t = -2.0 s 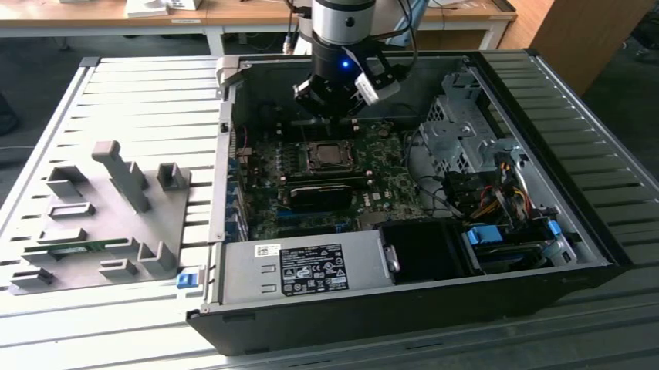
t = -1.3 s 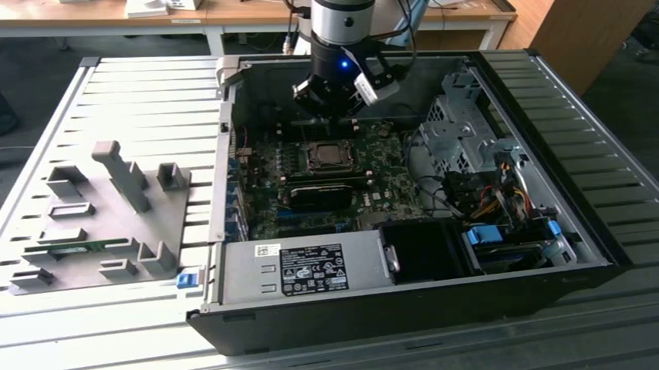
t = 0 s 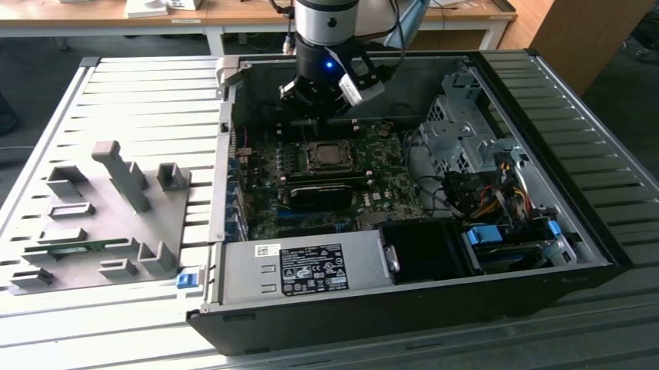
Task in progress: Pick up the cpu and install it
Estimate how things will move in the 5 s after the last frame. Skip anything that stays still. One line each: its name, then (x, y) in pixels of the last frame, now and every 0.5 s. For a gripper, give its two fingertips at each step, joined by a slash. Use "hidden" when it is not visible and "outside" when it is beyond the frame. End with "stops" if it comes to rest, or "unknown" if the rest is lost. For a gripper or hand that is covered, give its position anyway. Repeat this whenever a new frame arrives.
gripper: (322, 137)/(322, 137) (315, 138)/(314, 138) (313, 138)/(312, 138) (312, 138)/(311, 138) (311, 138)/(311, 138) (309, 138)/(309, 138) (307, 139)/(307, 139) (304, 139)/(304, 139) (302, 138)/(302, 138) stops

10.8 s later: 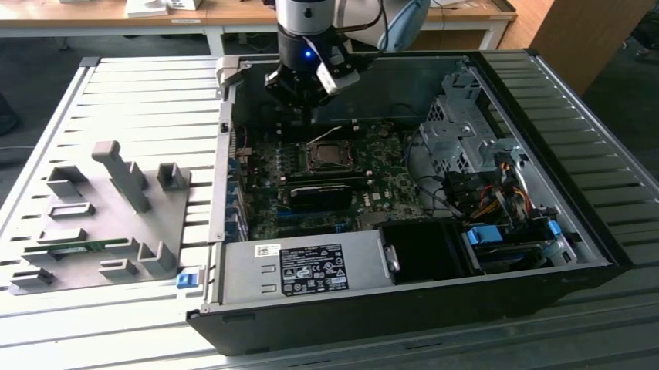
gripper: (307, 126)/(307, 126) (309, 126)/(308, 126) (311, 125)/(310, 125) (312, 122)/(311, 122) (312, 124)/(312, 125) (316, 128)/(316, 128) (319, 130)/(318, 130) (321, 131)/(321, 131) (323, 131)/(323, 131) stops

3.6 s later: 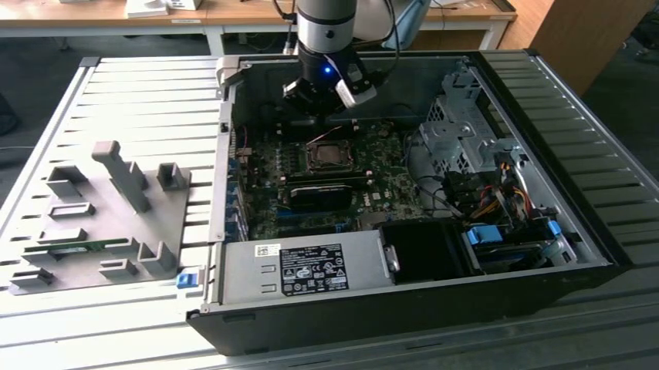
gripper: (321, 131)/(321, 131) (324, 131)/(324, 131) (325, 132)/(325, 132) (327, 132)/(327, 132) (329, 133)/(329, 133) (332, 133)/(331, 133) (333, 134)/(333, 134) (335, 136)/(334, 136) stops

